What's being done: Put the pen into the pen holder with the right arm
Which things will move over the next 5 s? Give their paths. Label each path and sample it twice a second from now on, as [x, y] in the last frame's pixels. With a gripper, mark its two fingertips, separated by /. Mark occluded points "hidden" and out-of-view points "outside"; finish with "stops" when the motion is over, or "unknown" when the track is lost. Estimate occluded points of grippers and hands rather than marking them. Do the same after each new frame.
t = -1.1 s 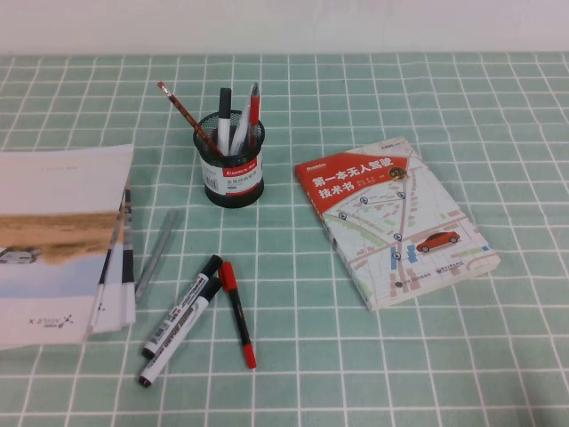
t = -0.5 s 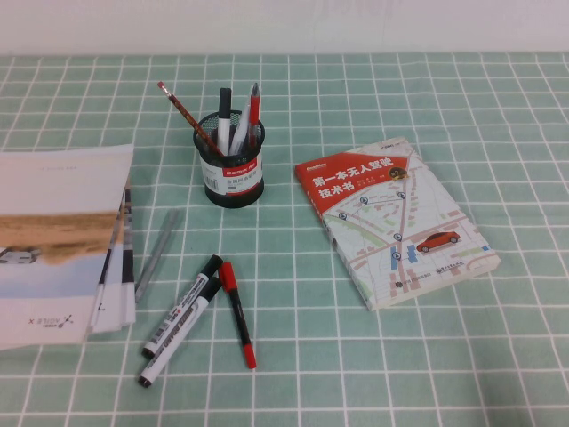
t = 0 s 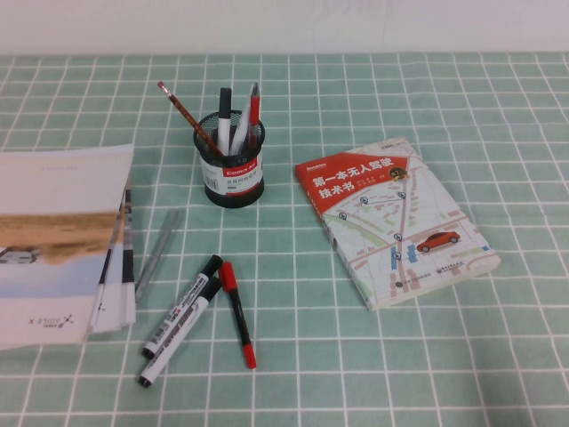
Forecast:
black pen with red caps: [238, 312] [238, 312] [238, 312] [238, 312] [238, 312] [240, 312] [249, 299] [250, 214] [233, 89] [248, 88] [240, 119]
robot's right gripper: outside outside [551, 292]/[551, 292] [361, 295]/[361, 295] [244, 318]/[250, 315] [230, 305]/[253, 296] [242, 302]/[249, 299] [244, 195]/[251, 193] [237, 84]/[244, 82] [243, 79]/[250, 77] [235, 105]/[257, 101]

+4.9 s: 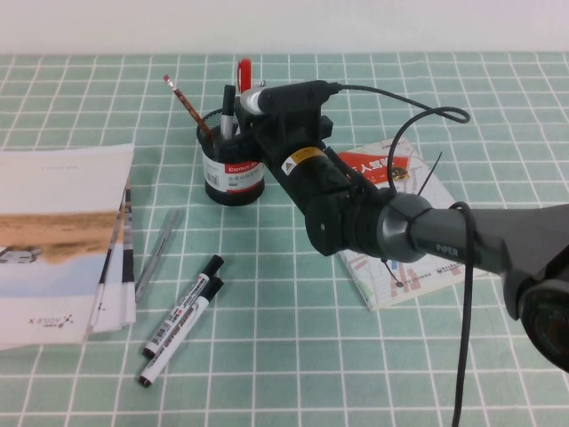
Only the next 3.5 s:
black pen with red caps: [244, 114] [224, 139] [216, 149] stops
robot's right gripper: [240, 104]/[254, 102] [236, 100]/[254, 96] [293, 126]/[293, 126] [421, 270]/[421, 269] [552, 313]/[552, 313] outside outside outside

